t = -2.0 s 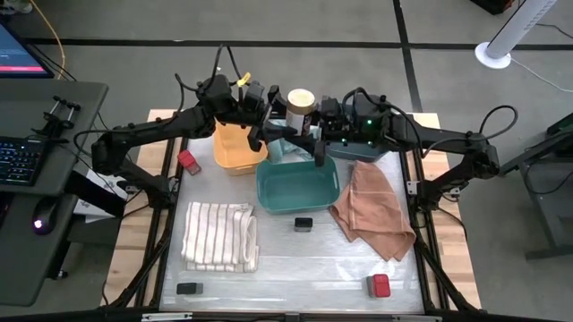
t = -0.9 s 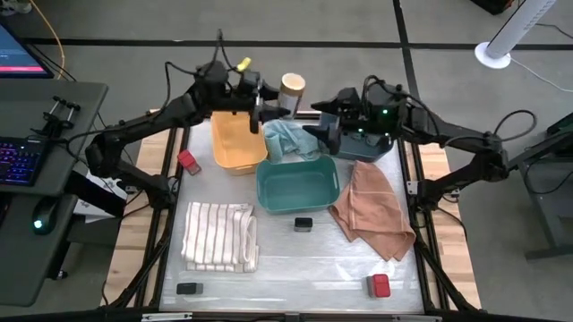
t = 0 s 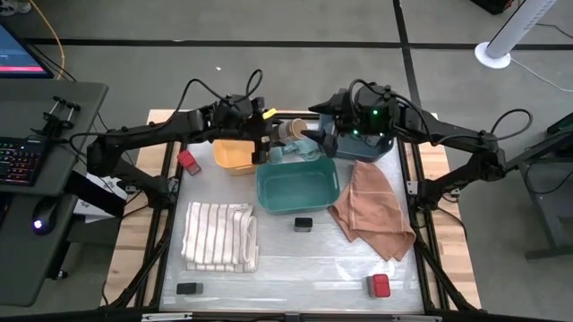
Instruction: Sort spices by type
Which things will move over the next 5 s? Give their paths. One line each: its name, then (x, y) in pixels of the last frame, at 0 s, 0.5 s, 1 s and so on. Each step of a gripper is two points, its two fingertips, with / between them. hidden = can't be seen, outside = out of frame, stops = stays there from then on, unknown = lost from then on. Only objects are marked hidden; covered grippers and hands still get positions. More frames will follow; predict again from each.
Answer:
glass spice jar with wooden lid: (287, 131) (288, 128) (288, 125) (289, 125) (290, 127) (290, 126) (302, 121) (340, 110) (342, 113) (343, 123) (343, 123)
robot's left gripper: (283, 125)/(284, 140) (283, 122)/(284, 138) (282, 119)/(283, 135) (282, 119)/(283, 135) (284, 120)/(285, 136) (284, 121)/(284, 137) (274, 110)/(278, 134) (255, 116)/(266, 133) (251, 129)/(261, 141) stops
robot's right gripper: (301, 132)/(308, 111) (302, 128)/(312, 107) (297, 143)/(303, 119) (297, 136)/(304, 111) (291, 140)/(296, 115) (289, 138)/(293, 120) (296, 131)/(302, 113) (336, 113)/(345, 99) (336, 115)/(346, 107) (334, 119)/(346, 112) (335, 120)/(348, 111)

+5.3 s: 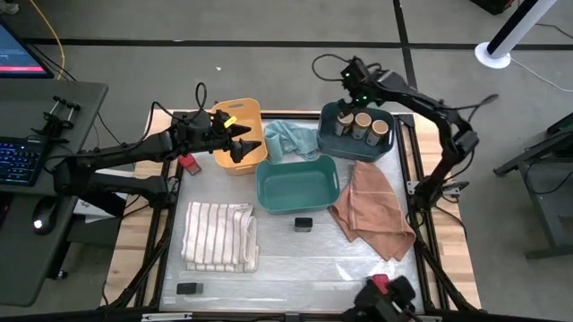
robot's left gripper: (251, 130)/(261, 143) (251, 130)/(261, 143) (252, 129)/(261, 142) (252, 129)/(261, 141) (252, 129)/(261, 141) (252, 129)/(261, 141) (246, 128)/(256, 139) (193, 138)/(215, 141) (181, 146)/(200, 141) (173, 153)/(192, 145) (175, 155)/(192, 146)
robot's right gripper: (342, 108)/(357, 99) (367, 137)/(380, 133) (373, 137)/(374, 137) (376, 137)/(376, 137) (375, 137)/(375, 137) (376, 132)/(376, 132) (372, 130)/(372, 130) (364, 121)/(364, 121) (361, 121)/(361, 121) stops

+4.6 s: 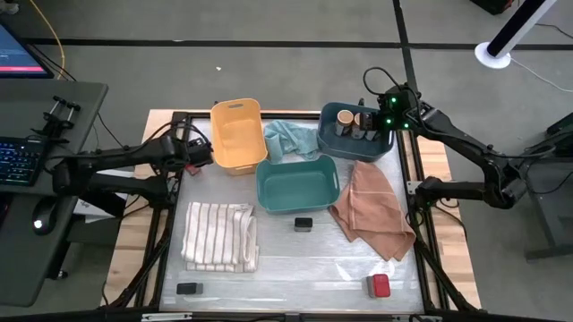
spice shaker with red lid: (189, 163) (189, 163) (189, 163) hidden hidden hidden (191, 161) (192, 161) (192, 160) (191, 153) (193, 137)
robot's left gripper: (173, 156)/(191, 148) (175, 154)/(193, 145) (176, 157)/(194, 149) (181, 161)/(197, 151) (181, 161)/(196, 149) (180, 161)/(194, 148) (181, 158)/(196, 147) (182, 159)/(198, 149) (183, 160)/(199, 151) (186, 158)/(195, 152) (178, 142)/(187, 136)

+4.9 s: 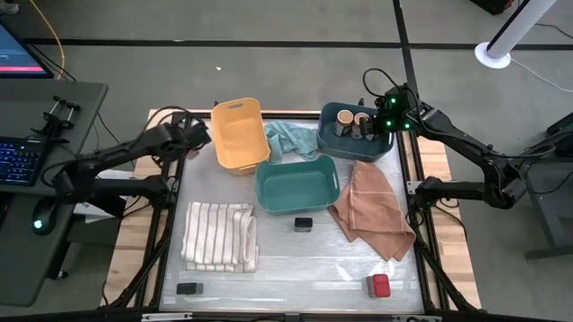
spice shaker with red lid: (190, 147) (205, 100) (230, 116) (228, 123) (226, 130) stops
robot's left gripper: (178, 148)/(186, 141) (196, 100)/(205, 95) (223, 113)/(233, 113) (217, 120)/(228, 119) (219, 127)/(229, 125) (218, 124)/(230, 122) (218, 124)/(230, 123) (220, 122)/(232, 121) (218, 121)/(232, 120) (216, 119)/(233, 116) (245, 114)/(260, 112)

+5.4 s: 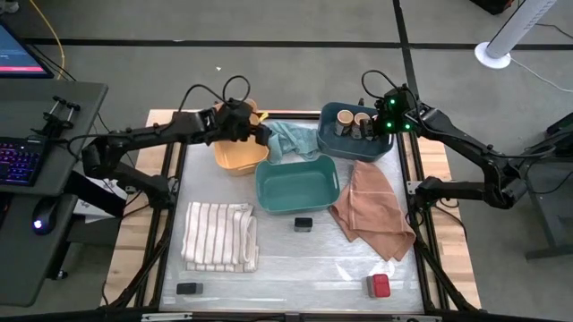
robot's left gripper: (257, 127)/(271, 132) (245, 152)/(245, 152) (223, 164)/(223, 164) (209, 164)/(209, 164) (220, 159)/(220, 159) (221, 161)/(221, 161) (211, 161)/(211, 161) (216, 150)/(216, 150) (240, 139)/(240, 139) (238, 162)/(238, 162) (222, 176)/(222, 176)
robot's right gripper: (359, 129)/(359, 129) (359, 129)/(359, 129) (359, 129)/(359, 129) (359, 130)/(359, 130) (359, 130)/(359, 130) (359, 130)/(359, 130) (360, 130)/(360, 130) (359, 130)/(360, 130) (360, 132)/(360, 132) (342, 163)/(341, 163) (355, 262)/(360, 259)

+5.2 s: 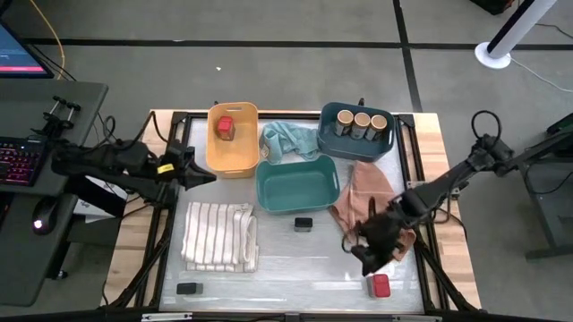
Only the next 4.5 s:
spice shaker with red lid: (378, 285) (378, 285) (378, 285) (378, 285) (378, 285) (378, 285) hidden hidden hidden (328, 232)
robot's right gripper: (364, 276)/(371, 273) (379, 283)/(387, 281) (381, 278)/(392, 272) (381, 285)/(402, 282) (382, 275)/(408, 274) (376, 291)/(402, 289) (370, 284)/(395, 281) (369, 286)/(393, 283) (371, 288)/(390, 284) (356, 266)/(367, 265)

